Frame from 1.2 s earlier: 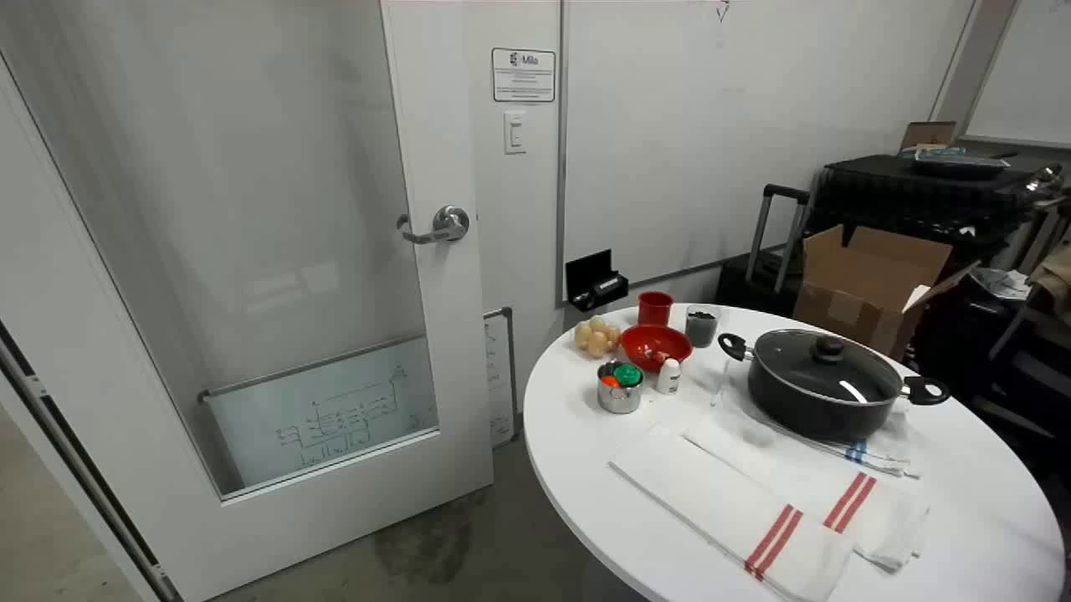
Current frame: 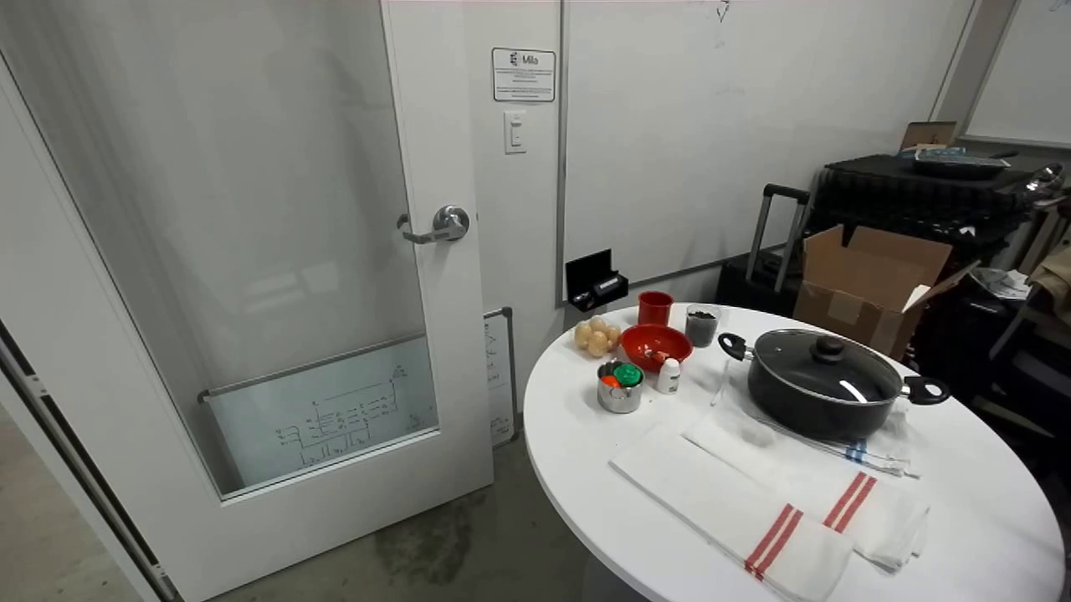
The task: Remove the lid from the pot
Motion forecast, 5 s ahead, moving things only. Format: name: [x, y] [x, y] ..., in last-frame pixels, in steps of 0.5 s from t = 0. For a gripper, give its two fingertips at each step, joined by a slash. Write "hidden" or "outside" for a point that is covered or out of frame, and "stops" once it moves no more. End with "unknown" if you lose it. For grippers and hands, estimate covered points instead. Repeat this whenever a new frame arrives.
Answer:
gripper: outside [1043, 165]/[1000, 177] [985, 234]/[943, 248] [939, 273]/[899, 286] [899, 295]/[862, 306] [875, 318]/[839, 329] [864, 332]/[829, 343] [860, 338]/[826, 350] [855, 339]/[821, 350] [849, 345]/[823, 353] [845, 348]/[827, 354]

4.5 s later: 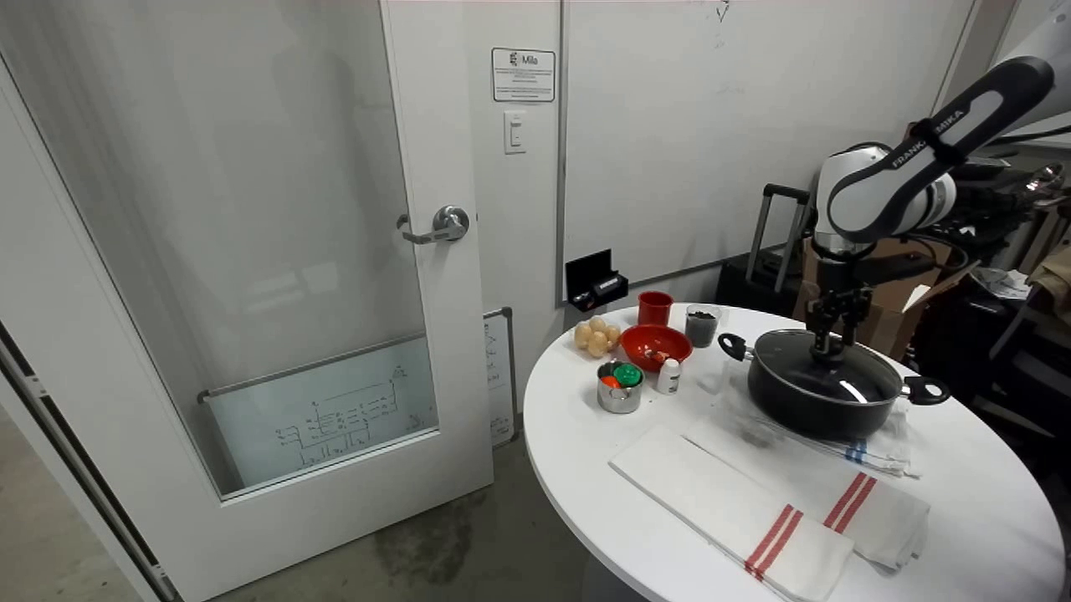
glass lid with black knob: [827, 365] [827, 365] [828, 364] [827, 363] [817, 367] [798, 381] [779, 405] [763, 430] [753, 448] [746, 460] [743, 468]
gripper: [849, 345]/[823, 353] [845, 348]/[827, 354] [845, 347]/[827, 352] [845, 338]/[828, 343] [842, 340]/[828, 347] [810, 352]/[799, 363] [789, 371]/[781, 385] [771, 400]/[763, 416] [762, 420]/[752, 436] [759, 436]/[747, 451] [756, 433]/[738, 454]

